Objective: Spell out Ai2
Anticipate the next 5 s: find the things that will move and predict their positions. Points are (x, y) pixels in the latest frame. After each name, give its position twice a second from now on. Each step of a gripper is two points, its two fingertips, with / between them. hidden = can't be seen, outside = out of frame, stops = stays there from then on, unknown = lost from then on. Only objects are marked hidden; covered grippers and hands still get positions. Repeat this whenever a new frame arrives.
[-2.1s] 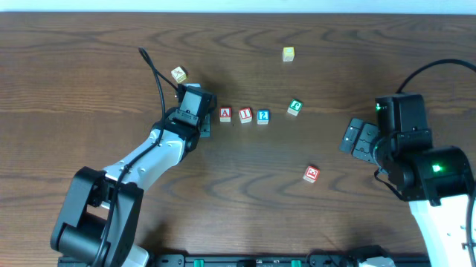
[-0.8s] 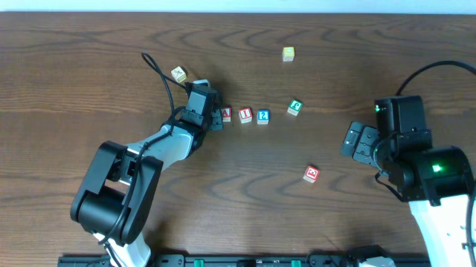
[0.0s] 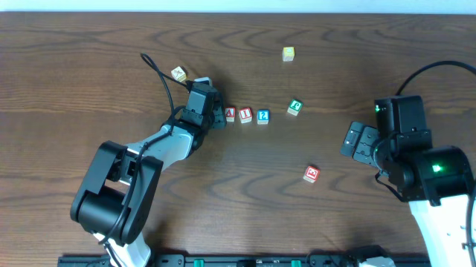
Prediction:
robot's left gripper: (206, 108)/(222, 106) (208, 109)/(224, 106) (208, 114)/(223, 111) (208, 114)/(224, 110) (211, 113)/(228, 109) (209, 114)/(226, 110) (145, 103)/(176, 97) (85, 155)/(137, 147) (110, 184)/(157, 181) stops
robot's right gripper: (353, 137)/(397, 152) (353, 136)/(396, 152) (353, 136)/(396, 151) (352, 136)/(396, 151) (352, 136)/(396, 151) (352, 136)/(396, 151) (345, 144)/(362, 149) (310, 116)/(328, 120) (291, 114)/(307, 117) (274, 119)/(289, 121) (271, 116)/(286, 117)

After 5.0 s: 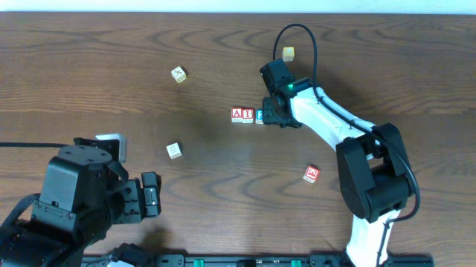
robot's left gripper: (110, 182)/(158, 180) (111, 181)/(158, 178) (111, 181)/(158, 178) (111, 181)/(158, 178) (107, 162)/(154, 157) (144, 136)/(181, 134) (169, 119)/(202, 120) (185, 111)/(215, 112) (192, 113)/(221, 114) (196, 111)/(225, 111) (198, 112)/(226, 111)
robot's right gripper: (271, 116)/(286, 117) (271, 115)/(287, 115) (267, 115)/(282, 116) (267, 113)/(282, 113) (288, 86)/(315, 88) (342, 117)/(390, 126) (374, 162)/(426, 174) (374, 165)/(426, 177) stops

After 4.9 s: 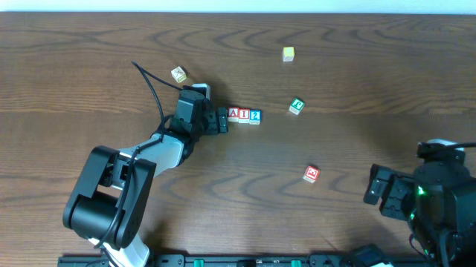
robot's left gripper: (198, 112)/(227, 111) (181, 99)/(211, 96) (130, 112)/(176, 126) (76, 234)/(131, 260) (97, 159)/(148, 171) (116, 134)/(160, 138) (137, 146)/(173, 147) (140, 156)/(174, 156) (138, 169)/(172, 168) (131, 156)/(167, 154) (108, 154)/(146, 148)
robot's right gripper: (374, 167)/(426, 180) (375, 167)/(428, 180) (387, 187)/(441, 191) (390, 252)/(443, 246) (362, 179)/(417, 167) (336, 150)/(378, 140) (332, 157)/(370, 153) (334, 158)/(370, 158) (333, 159)/(368, 160) (324, 157)/(361, 151) (328, 155)/(367, 149)

